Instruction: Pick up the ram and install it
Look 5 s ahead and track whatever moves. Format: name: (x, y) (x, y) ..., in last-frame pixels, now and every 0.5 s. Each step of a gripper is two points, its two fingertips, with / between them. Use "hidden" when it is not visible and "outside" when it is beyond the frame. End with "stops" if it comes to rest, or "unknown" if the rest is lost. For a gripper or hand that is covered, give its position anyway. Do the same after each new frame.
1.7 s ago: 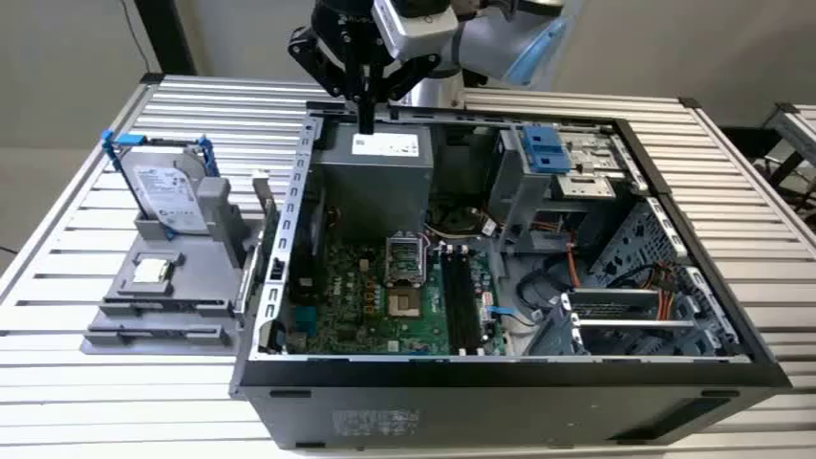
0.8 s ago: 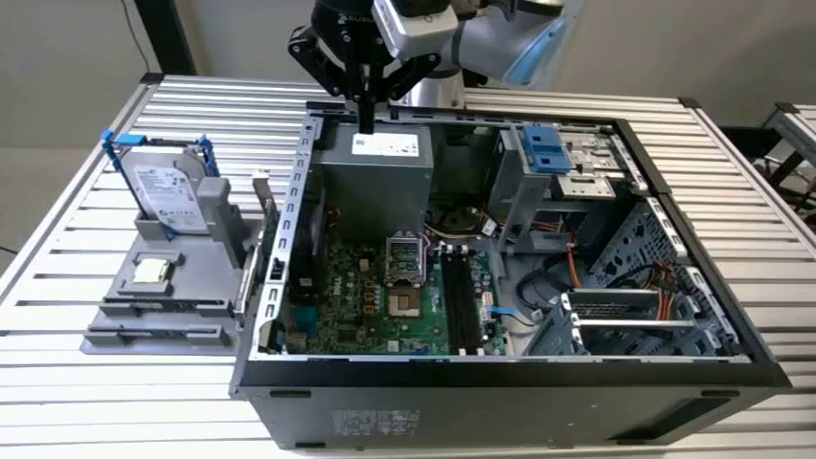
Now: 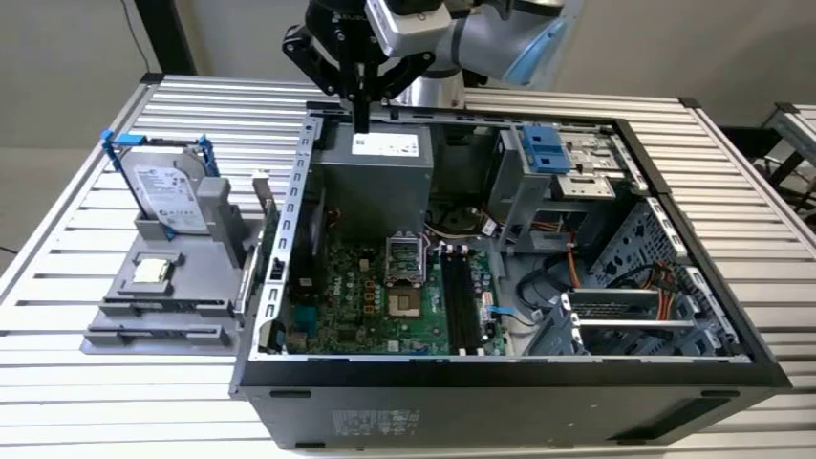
gripper: (362, 128)/(362, 128) (348, 128)/(348, 128) (332, 127)/(332, 127) (322, 127)/(322, 127) (314, 127)/(314, 127) (305, 126)/(305, 126) (294, 126)/(294, 126) (280, 125)/(280, 125) (266, 125)/(266, 125) (251, 124)/(251, 124) (235, 124)/(235, 124)

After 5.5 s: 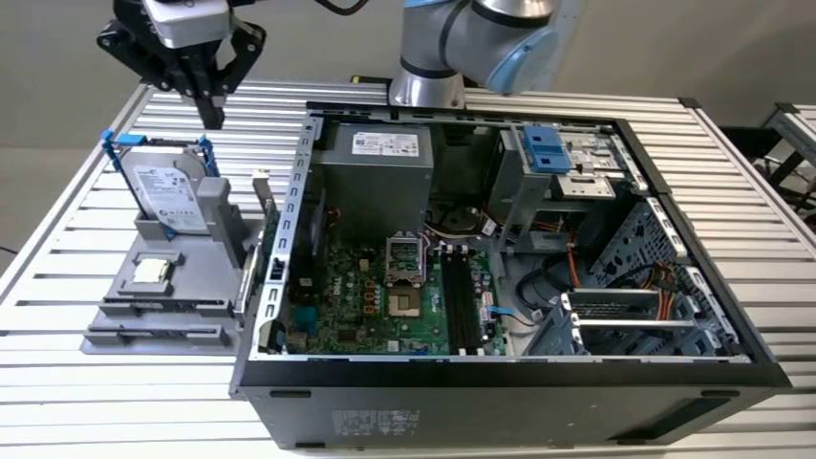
gripper: (219, 123)/(219, 123) (201, 122)/(201, 122) (184, 122)/(184, 122) (168, 121)/(168, 121) (150, 121)/(150, 121) (134, 120)/(134, 120) (122, 120)/(122, 120) (118, 120)/(118, 120) (116, 120)/(116, 120) (112, 127)/(112, 127) (105, 139)/(105, 139)

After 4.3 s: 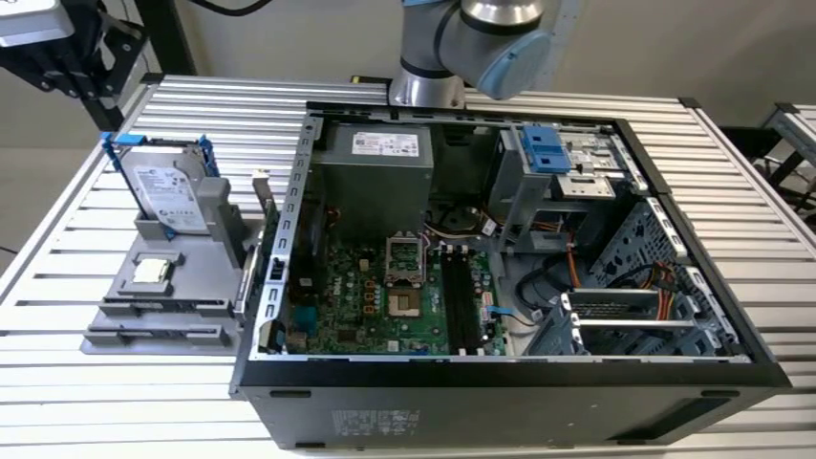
gripper: (115, 123)/(115, 123) (108, 134)/(108, 134) (100, 146)/(100, 146) (92, 159)/(92, 159) (86, 169)/(86, 169) (79, 180)/(79, 180) (72, 193)/(72, 193) (65, 206)/(65, 206) stops

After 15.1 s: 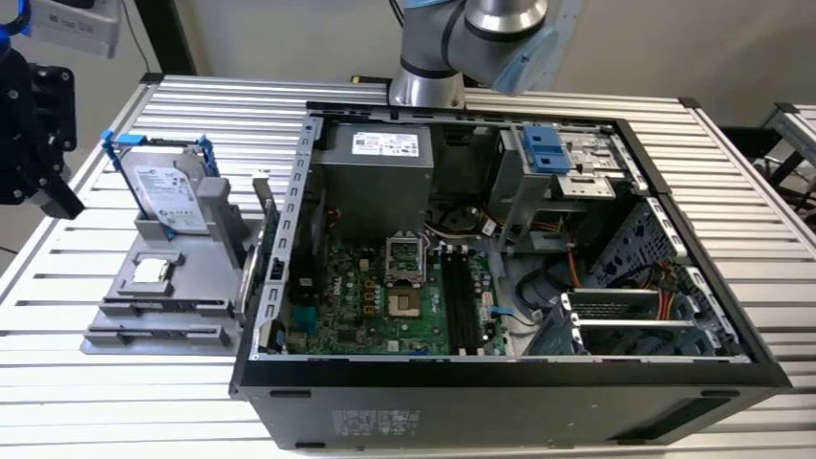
gripper: (70, 211)/(70, 211) (70, 211)/(70, 211) (69, 211)/(69, 211) (68, 212)/(68, 212) (69, 212)/(69, 212) (69, 212)/(69, 212) (78, 162)/(37, 246) stops

